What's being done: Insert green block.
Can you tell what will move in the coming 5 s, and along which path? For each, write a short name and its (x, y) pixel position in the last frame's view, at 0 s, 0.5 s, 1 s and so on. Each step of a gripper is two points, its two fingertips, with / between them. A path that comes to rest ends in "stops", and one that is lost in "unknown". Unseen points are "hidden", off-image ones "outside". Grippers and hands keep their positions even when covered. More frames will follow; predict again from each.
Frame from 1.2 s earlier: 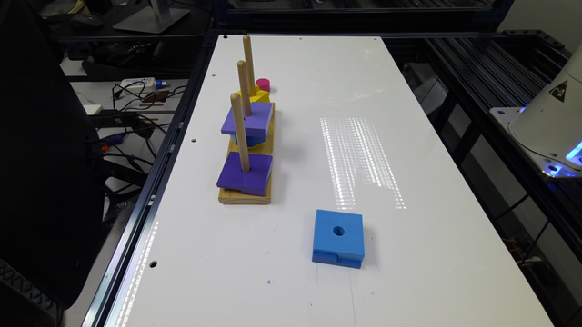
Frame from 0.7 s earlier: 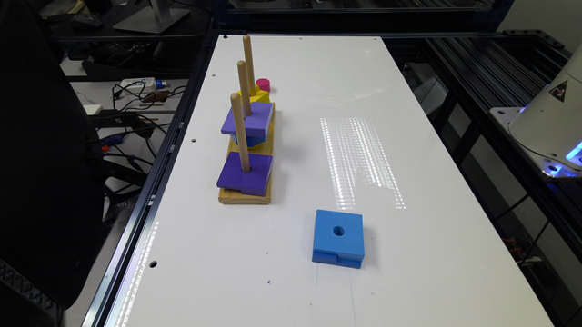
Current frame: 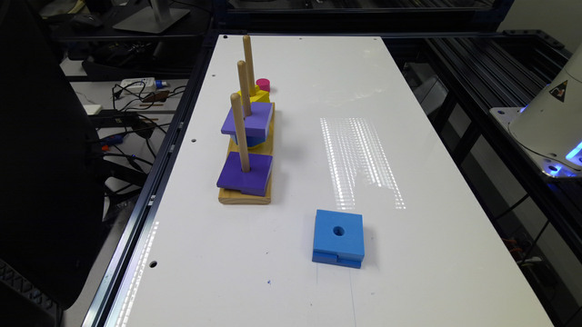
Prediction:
green block: hidden hidden hidden (263, 44) (254, 69) (250, 80) (248, 81) (249, 82) (247, 82) (245, 81) (241, 79)
white robot gripper: outside outside outside (262, 76)/(266, 52) (252, 101)/(257, 75) (247, 112)/(253, 86) (246, 114)/(252, 87) (246, 114)/(253, 87) (244, 114)/(251, 88) (242, 113)/(249, 87) (239, 110)/(246, 84)

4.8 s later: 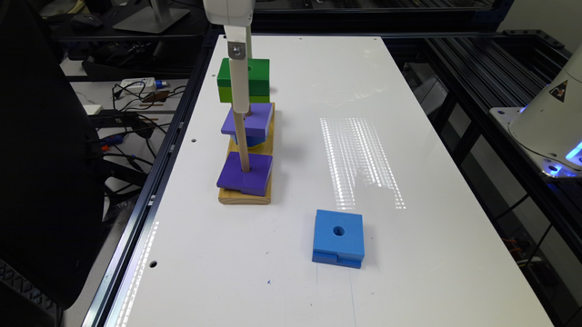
green block: (244, 80) (239, 81) (235, 85) (235, 87) (235, 92) (235, 92) (235, 93) (235, 95) stops
white robot gripper: (241, 112)/(247, 85) (236, 111)/(243, 86) (233, 116)/(240, 90) (232, 117)/(239, 91) (232, 122)/(239, 95) (232, 122)/(239, 96) (232, 124)/(239, 97) (232, 126)/(240, 99) (233, 129)/(240, 103) stops

